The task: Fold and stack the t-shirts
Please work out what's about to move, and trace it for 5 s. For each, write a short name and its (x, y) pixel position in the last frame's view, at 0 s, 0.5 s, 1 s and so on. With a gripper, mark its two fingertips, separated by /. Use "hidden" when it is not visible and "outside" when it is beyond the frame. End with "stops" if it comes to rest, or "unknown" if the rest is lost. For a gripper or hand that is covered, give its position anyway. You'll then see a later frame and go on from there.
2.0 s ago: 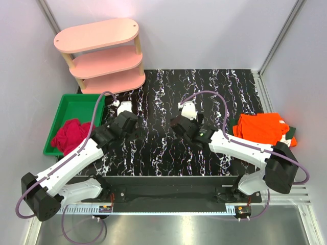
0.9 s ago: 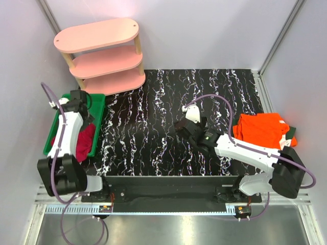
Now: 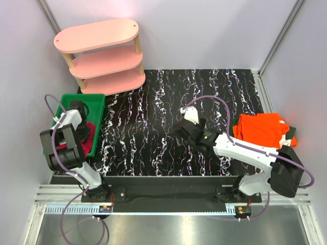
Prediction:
red t-shirt: (73, 138) (102, 136) (130, 135) (146, 135) (152, 136) (156, 136) (157, 136) (158, 136) (158, 136) (159, 136) (167, 132)
robot's left gripper: (84, 142)/(84, 142) (110, 99)/(110, 99) (155, 108)/(155, 108) (179, 117)/(179, 117) (154, 122)/(171, 123) (127, 128)/(143, 123) (126, 130)/(142, 125) stops
robot's right gripper: (181, 136)/(199, 132) (178, 134)/(195, 130) (182, 128)/(200, 125) (190, 127)/(209, 125) (191, 128)/(210, 126) (185, 130)/(198, 127) (181, 129)/(192, 127) (182, 109)/(192, 109) (189, 121)/(199, 122) (188, 131)/(197, 131) (200, 109)/(200, 109)

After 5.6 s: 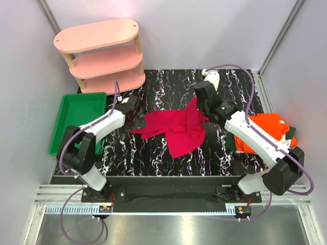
red t-shirt: (177, 127) (177, 127) (177, 127) (174, 128) (171, 126) (178, 115) (219, 100) (188, 108) (158, 119) (168, 113) (177, 110)
robot's left gripper: (126, 131)/(141, 127) (133, 126)/(146, 122) (133, 124)/(143, 121) (137, 125)/(137, 125) (138, 107)/(138, 107) (130, 68)/(130, 68) (126, 92)/(126, 92) (146, 110)/(162, 109) (142, 113)/(159, 111) (146, 129)/(161, 127) (151, 134)/(164, 132)
robot's right gripper: (203, 100)/(203, 100) (202, 105)/(202, 105) (202, 106)/(202, 106) (202, 108)/(202, 108) (203, 108)/(203, 108) (209, 73)/(209, 73) (217, 64)/(217, 64) (174, 81)/(174, 81) (164, 84)/(164, 84) (178, 78)/(178, 78) (185, 76)/(185, 76)

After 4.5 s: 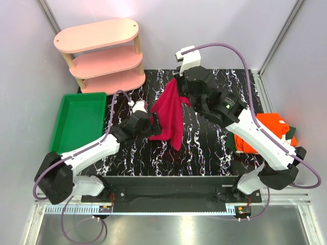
red t-shirt: (169, 113) (177, 110) (180, 111) (179, 107) (157, 85) (161, 94) (169, 109) (166, 123) (169, 112) (172, 104) (173, 105)
robot's left gripper: (146, 130)/(161, 128) (151, 134)/(165, 133) (163, 130)/(168, 129) (165, 129)/(165, 129) (110, 68)/(110, 68) (96, 94)/(96, 94) (105, 116)/(105, 116) (123, 119)/(123, 119) (129, 106)/(129, 106) (132, 98)/(138, 97) (126, 100)/(141, 95)
robot's right gripper: (179, 77)/(179, 77) (185, 76)/(185, 76) (193, 77)/(193, 77) (197, 77)/(197, 77) (222, 60)/(222, 60) (228, 57)/(228, 57) (230, 80)/(230, 80) (220, 91)/(220, 91) (217, 83)/(217, 83) (211, 75)/(214, 75) (186, 91)/(197, 92)

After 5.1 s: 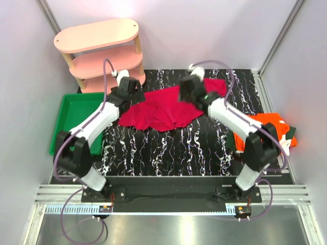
red t-shirt: (173, 105) (173, 105) (173, 105) (173, 105) (173, 105) (173, 105) (173, 106) (175, 114) (178, 119) (180, 121) (185, 122)
robot's left gripper: (126, 101)/(140, 97) (120, 119)/(134, 114) (120, 122)/(134, 117) (118, 124)/(133, 119) (118, 125)/(132, 120) (117, 125)/(132, 120) (116, 125)/(130, 120) (119, 123)/(133, 118) (120, 127)/(134, 121) (115, 121)/(127, 113) (121, 124)/(132, 116)
robot's right gripper: (182, 95)/(193, 96) (179, 125)/(187, 124) (168, 128)/(176, 127) (166, 125)/(172, 124) (169, 126)/(171, 126) (172, 125)/(175, 125) (178, 122)/(178, 122) (200, 109)/(200, 109) (217, 110)/(217, 110) (223, 110)/(223, 110) (227, 113)/(227, 113)

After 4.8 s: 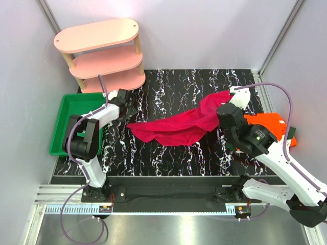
red t-shirt: (184, 122) (185, 123) (185, 123) (185, 123) (185, 123) (182, 120) (178, 115) (173, 102) (183, 101) (170, 121) (169, 112)
robot's left gripper: (119, 122)/(130, 114) (126, 125)/(134, 118) (129, 127)/(138, 120) (128, 129)/(135, 123) (129, 131)/(134, 127) (130, 129)/(132, 128) (127, 124)/(127, 124) (103, 73)/(103, 73) (77, 74)/(77, 74) (78, 97)/(78, 97) (102, 78)/(102, 78)
robot's right gripper: (227, 112)/(227, 112) (226, 113)/(226, 113) (224, 113)/(224, 113) (222, 113)/(222, 113) (222, 113)/(222, 113) (222, 114)/(222, 114) (224, 111)/(224, 111) (232, 59)/(232, 59) (279, 39)/(279, 39) (254, 73)/(254, 73) (237, 57)/(237, 57)

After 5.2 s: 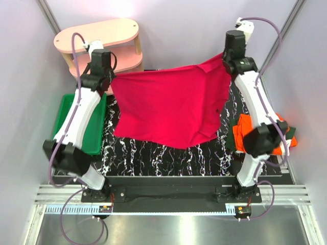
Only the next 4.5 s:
red t-shirt: (172, 104) (169, 88) (169, 109) (165, 137) (160, 133) (170, 128) (173, 113) stops
robot's left gripper: (106, 73)/(106, 73) (110, 60)/(110, 60) (117, 104)/(117, 104) (90, 118)/(90, 118) (96, 104)/(96, 104) (117, 96)/(117, 96) (120, 78)/(120, 78) (119, 77)/(119, 77) (122, 76)/(122, 76) (120, 87)/(120, 87)
robot's right gripper: (232, 52)/(232, 52) (225, 49)/(225, 49) (218, 95)/(218, 95) (235, 103)/(235, 103) (228, 84)/(228, 84) (226, 79)/(226, 79) (220, 62)/(220, 62) (213, 63)/(213, 63) (211, 62)/(211, 62) (212, 77)/(212, 77)

